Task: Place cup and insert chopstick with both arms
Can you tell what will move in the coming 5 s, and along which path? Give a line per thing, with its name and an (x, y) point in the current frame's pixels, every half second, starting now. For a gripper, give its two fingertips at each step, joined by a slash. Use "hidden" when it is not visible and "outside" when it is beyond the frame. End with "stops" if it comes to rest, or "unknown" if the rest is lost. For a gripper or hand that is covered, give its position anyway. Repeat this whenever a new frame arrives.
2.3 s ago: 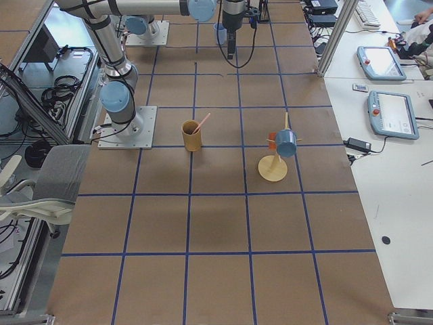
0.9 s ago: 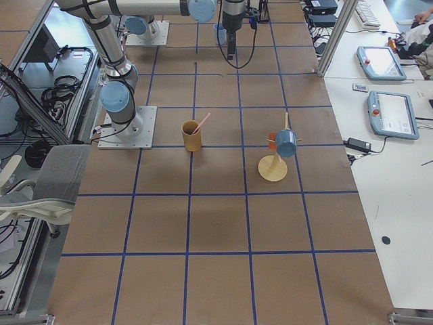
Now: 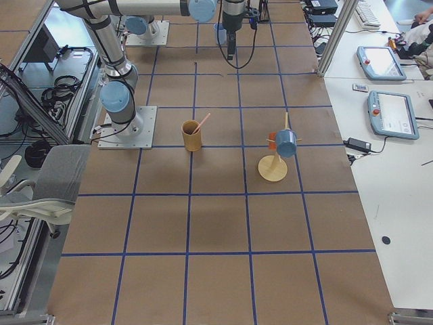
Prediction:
light blue cup: (221, 34) (221, 34) (221, 34) (221, 34) (223, 32) (225, 30) (233, 40) (239, 47) hidden hidden hidden
robot's left gripper: outside (223, 10)/(222, 19) (219, 20)/(218, 30) (219, 22)/(218, 31) (219, 26)/(218, 29) (221, 27)/(221, 28) (232, 35)/(232, 35) (239, 53)/(239, 53) (238, 61)/(238, 62) (242, 45)/(245, 53) (245, 9)/(247, 19)
robot's right gripper: (229, 46)/(230, 59) (230, 46)/(231, 60) (234, 45)/(235, 59) (235, 64)/(234, 80) (214, 80)/(210, 96) (199, 96)/(194, 113) (198, 108)/(194, 122) (200, 116)/(198, 122) stops

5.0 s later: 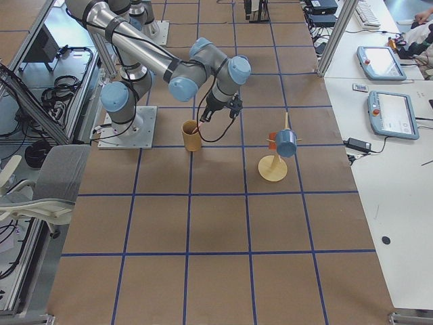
pink chopstick: (198, 127) (198, 127) (198, 126) (201, 120) (209, 103) (225, 79) (240, 54) (247, 41) (243, 45) (241, 50) (239, 55)
robot's left gripper: (245, 9)/(247, 19) outside outside outside stops
robot's right gripper: (203, 118)/(202, 122) (205, 118)/(204, 121) (205, 118)/(204, 120) (205, 112)/(204, 113) (217, 95)/(216, 96) (242, 62)/(241, 64) (255, 38)/(254, 39) (247, 24)/(247, 25) (242, 31)/(242, 33) (243, 28)/(244, 35) (240, 32)/(240, 44)

